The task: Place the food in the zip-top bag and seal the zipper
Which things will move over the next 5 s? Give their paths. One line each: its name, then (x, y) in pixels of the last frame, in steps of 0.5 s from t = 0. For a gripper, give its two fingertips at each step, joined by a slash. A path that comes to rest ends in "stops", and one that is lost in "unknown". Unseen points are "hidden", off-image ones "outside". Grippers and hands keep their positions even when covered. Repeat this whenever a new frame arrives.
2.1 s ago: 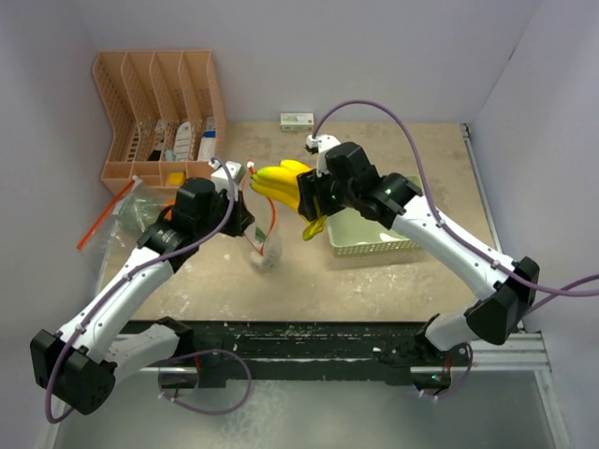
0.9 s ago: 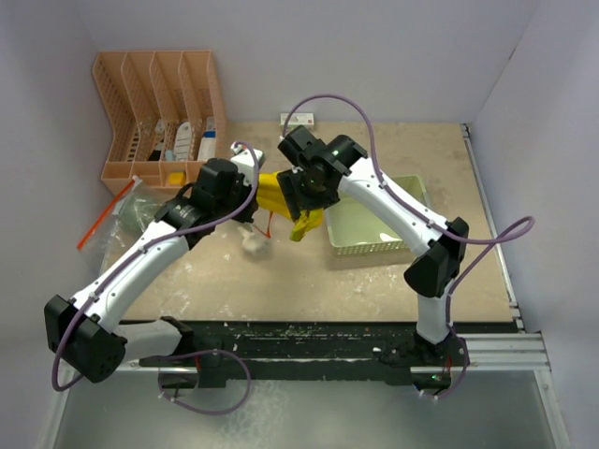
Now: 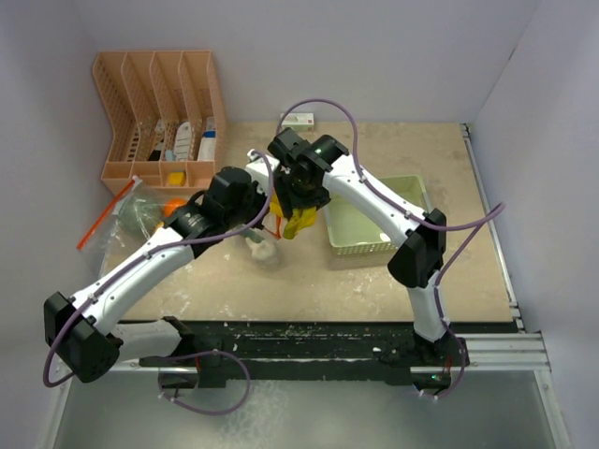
yellow banana bunch: (284, 201) (279, 204) (282, 215) (296, 227) (293, 227) (293, 227) (293, 227) (294, 226) (302, 216) (330, 180) (326, 173)
clear zip-top bag with red zipper: (262, 222) (255, 218) (252, 220) (255, 228) (255, 230) stops
small green cucumber: (253, 236) (245, 239) (243, 240) (246, 240) hidden hidden hidden hidden hidden (253, 256) (246, 253)
white garlic bulb: (263, 251) (256, 251) (253, 251) (254, 255) (253, 255) (253, 255) (253, 255) (251, 257) (251, 260) (255, 267) (248, 265)
light green plastic basket: (379, 214) (379, 214) (379, 214) (381, 214) (384, 213) (385, 213) (385, 213) (386, 213) (392, 210) (400, 205) (401, 205)
robot's left gripper: (269, 208)/(269, 208) (269, 216)/(269, 216) (267, 215)/(267, 215) (270, 213)/(270, 213) (270, 220)/(270, 220) (273, 225)/(273, 225) (273, 227)/(273, 227) (271, 228)/(271, 228) (270, 229)/(270, 229) (264, 231)/(264, 231) (256, 219)/(256, 219)
robot's right gripper: (290, 217)/(313, 209) (275, 224)/(297, 218) (268, 224)/(298, 219) (272, 216)/(303, 209) (312, 245)/(344, 240) (299, 231)/(329, 238) (292, 239)/(320, 248) (311, 237)/(317, 239) (334, 218)/(341, 220) (361, 188)/(370, 189) (365, 200)/(375, 199)

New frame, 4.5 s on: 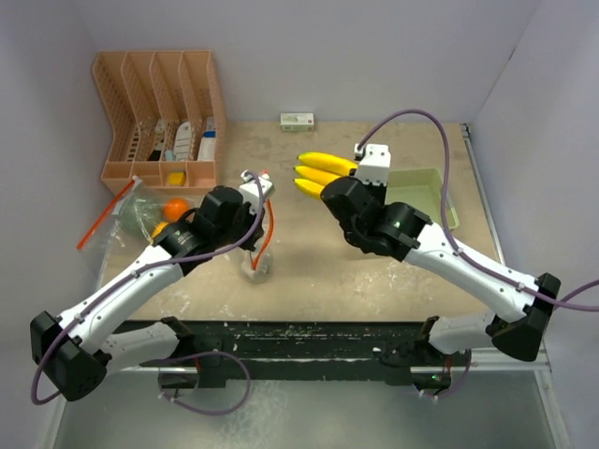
yellow banana bunch: (331, 178) (326, 173) (318, 170) (300, 180) (277, 184) (269, 190) (264, 202) (265, 222) (265, 236) (261, 226) (257, 218)
clear zip-top bag with red zipper: (256, 234) (251, 232) (247, 229) (250, 220) (251, 211) (254, 213) (255, 220) (251, 239) (248, 253) (250, 246) (252, 240)
small green cucumber: (253, 256) (246, 253) (241, 251) hidden hidden hidden hidden hidden (251, 282) (249, 277) (248, 272)
white garlic bulb: (256, 268) (248, 265) (242, 261) (248, 253) (254, 246) (256, 245) (260, 251) (269, 268) (275, 279) (275, 268) (276, 259)
robot's left gripper: (263, 231)/(263, 231) (256, 219)/(256, 219) (247, 216)/(247, 216) (247, 207)/(247, 207) (248, 205)/(248, 205) (245, 196)/(245, 196) (265, 203)/(265, 203) (267, 207)/(267, 207) (265, 207)/(265, 207) (278, 195)/(278, 196) (271, 186)/(271, 187)
robot's right gripper: (362, 188)/(371, 189) (364, 199)/(374, 198) (352, 178)/(362, 177) (332, 200)/(341, 199) (305, 188)/(313, 187) (298, 198)/(306, 196) (290, 197)/(298, 195) (283, 233)/(291, 230) (300, 235)/(307, 231) (288, 222)/(297, 218) (288, 207)/(297, 201)

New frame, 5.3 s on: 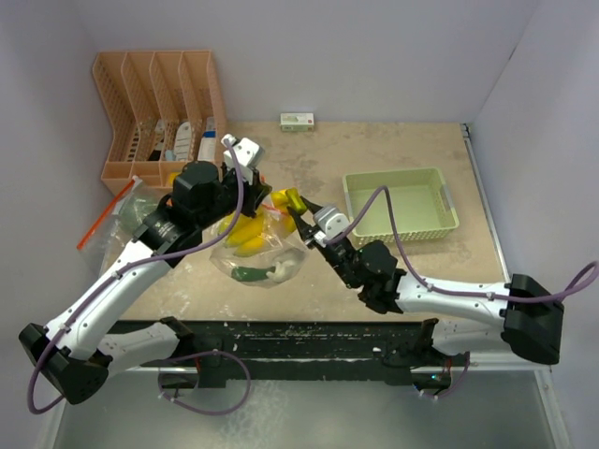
yellow banana bunch: (257, 222) (263, 219) (269, 210) (280, 216) (294, 222) (296, 223) (297, 225) (301, 227) (312, 231) (317, 236) (317, 238)
clear zip-top bag with red zipper: (258, 240) (267, 239) (270, 227) (277, 239) (288, 247) (276, 266) (265, 280) stops
small green cucumber: (252, 273) (256, 265) (256, 248) (261, 263) (281, 276) (275, 288) (271, 297) stops
white garlic bulb: (284, 269) (291, 263) (290, 251) (294, 265) (309, 267) (303, 284) (298, 297) stops
robot's left gripper: (272, 188)/(272, 188) (294, 187)/(295, 189) (294, 171)/(304, 182) (307, 196)/(316, 207) (306, 199)/(320, 211) (304, 200)/(322, 216) (292, 193)/(309, 215) (246, 186)/(268, 196) (258, 208)/(270, 217) (265, 231)/(276, 243) (260, 253)/(271, 265)
robot's right gripper: (290, 203)/(298, 196) (290, 202)/(297, 195) (299, 192)/(308, 186) (312, 201)/(320, 198) (327, 205)/(336, 203) (324, 208)/(333, 206) (323, 208)/(332, 206) (331, 208)/(339, 205) (342, 212)/(351, 209) (345, 216)/(353, 212) (345, 217)/(353, 213)

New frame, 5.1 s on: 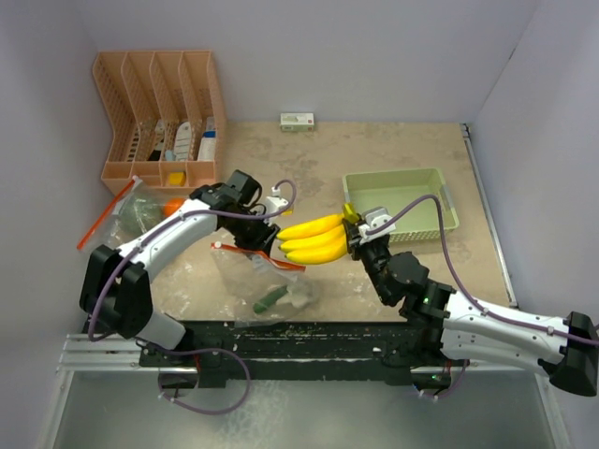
yellow banana bunch: (317, 239) (318, 232) (318, 226) (307, 225) (295, 227) (306, 232) (301, 209) (295, 203) (291, 207) (284, 222) (275, 230)
clear zip-top bag with red zipper: (264, 283) (253, 254) (241, 221) (244, 220) (243, 217) (248, 219) (246, 221) (249, 221) (246, 222) stops
small green cucumber: (271, 299) hidden hidden hidden hidden hidden (243, 235) (256, 231) (251, 232) hidden hidden
white garlic bulb: (297, 296) hidden hidden hidden hidden (259, 224) (257, 222) (261, 222) (257, 228) (255, 234) hidden
robot's left gripper: (264, 258)/(269, 264) (265, 239)/(265, 239) (243, 198)/(243, 198) (261, 211)/(261, 211) (250, 194)/(250, 194) (249, 201)/(249, 201) (248, 203)/(248, 203) (247, 200)/(247, 200) (253, 199)/(253, 199) (249, 194)/(249, 194) (256, 196)/(256, 196)
robot's right gripper: (345, 217)/(353, 214) (346, 215)/(355, 212) (349, 206)/(358, 203) (335, 200)/(344, 198) (323, 207)/(332, 206) (337, 216)/(346, 214) (332, 192)/(342, 192) (328, 196)/(337, 197) (323, 199)/(332, 201) (317, 214)/(326, 215) (301, 216)/(310, 216)

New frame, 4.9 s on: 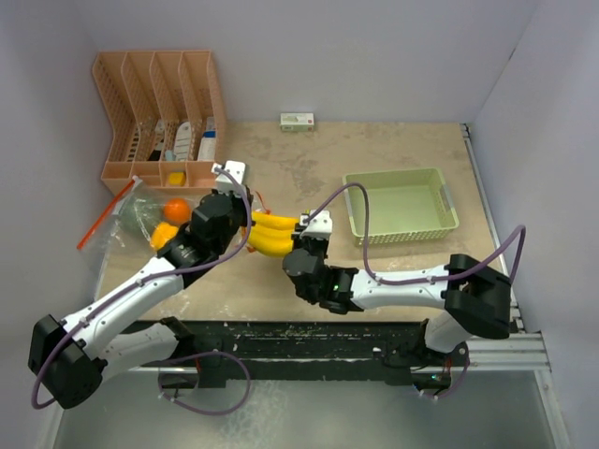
yellow banana bunch: (277, 234) (271, 220) (279, 203) (287, 195) (283, 196) (271, 201) (267, 197) (280, 177) (284, 177) (285, 179) (299, 207)
clear zip-top bag with red zipper: (242, 221) (248, 213) (260, 200) (271, 195) (266, 193) (262, 196) (261, 191) (268, 170) (271, 170) (267, 172) (284, 201)
small green cucumber: hidden hidden hidden hidden hidden hidden hidden (274, 136) (267, 150) (265, 147) hidden
robot's left gripper: (252, 194)/(252, 194) (260, 196)/(260, 196) (266, 197)/(266, 197) (272, 194)/(272, 194) (283, 165)/(283, 165) (286, 177)/(286, 177) (289, 175)/(289, 175) (282, 176)/(282, 176) (299, 176)/(299, 176) (291, 177)/(291, 177) (308, 206)/(308, 206)
robot's right gripper: (304, 221)/(313, 222) (294, 202)/(303, 202) (298, 186)/(307, 186) (301, 179)/(310, 179) (305, 177)/(316, 176) (297, 171)/(307, 170) (296, 164)/(305, 164) (322, 149)/(331, 152) (304, 165)/(313, 166) (313, 162)/(322, 163) (331, 201)/(340, 201)

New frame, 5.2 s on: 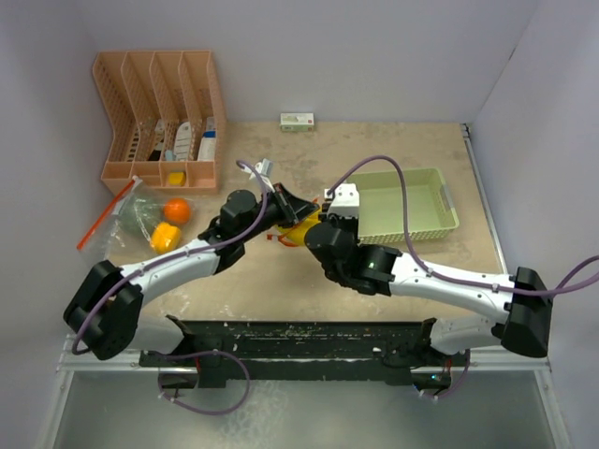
yellow banana bunch: (307, 224) hidden (295, 202) (299, 205) (289, 209) (280, 188) stops
clear zip-top bag with red zipper: (295, 219) hidden (290, 206) (289, 207) (279, 209) (272, 188) stops
robot's left gripper: (317, 204)/(317, 204) (314, 208)/(314, 208) (305, 222)/(308, 220) (293, 208)/(305, 209) (251, 217)/(266, 222) (254, 241)/(267, 242) (256, 223)/(270, 220) (258, 205)/(269, 202) (264, 203)/(264, 203) (261, 206)/(266, 205) (256, 204)/(269, 201)
robot's right gripper: (333, 211)/(342, 210) (322, 209)/(330, 210) (324, 193)/(332, 194) (325, 197)/(333, 198) (317, 198)/(325, 199) (310, 176)/(318, 177) stops

